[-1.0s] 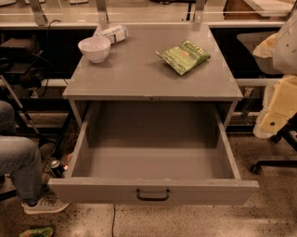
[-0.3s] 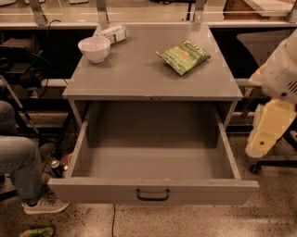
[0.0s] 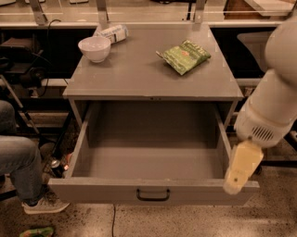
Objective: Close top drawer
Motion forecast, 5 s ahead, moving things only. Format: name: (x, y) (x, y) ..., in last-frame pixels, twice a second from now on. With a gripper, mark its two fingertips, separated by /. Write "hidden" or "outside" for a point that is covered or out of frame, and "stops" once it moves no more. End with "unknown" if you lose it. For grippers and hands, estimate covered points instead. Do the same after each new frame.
gray top drawer: (153, 153) (153, 153) (153, 153) (153, 153) (153, 153) (153, 153) (153, 152) (152, 144) (152, 142) (152, 133) (152, 126)
robot gripper: (231, 190)/(228, 171) (225, 212)/(223, 199) (228, 217)/(226, 204) (237, 217)/(237, 206) (234, 216)/(234, 208) (226, 215)/(224, 208) (216, 208)/(213, 203) (213, 203)/(211, 198) (209, 191)/(207, 186) (204, 176)/(202, 171) (200, 164)/(198, 159)

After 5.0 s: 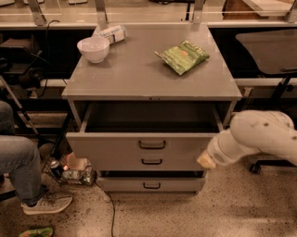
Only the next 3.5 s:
gray top drawer: (152, 126) (152, 122) (152, 118) (152, 118) (152, 118) (152, 117) stops
robot gripper: (200, 164)/(198, 159) (195, 145)/(193, 141) (195, 138)/(193, 135) (198, 139)/(196, 135) (201, 140)/(199, 136) (200, 138)/(198, 134) (200, 135)/(198, 131) (199, 134)/(197, 130)

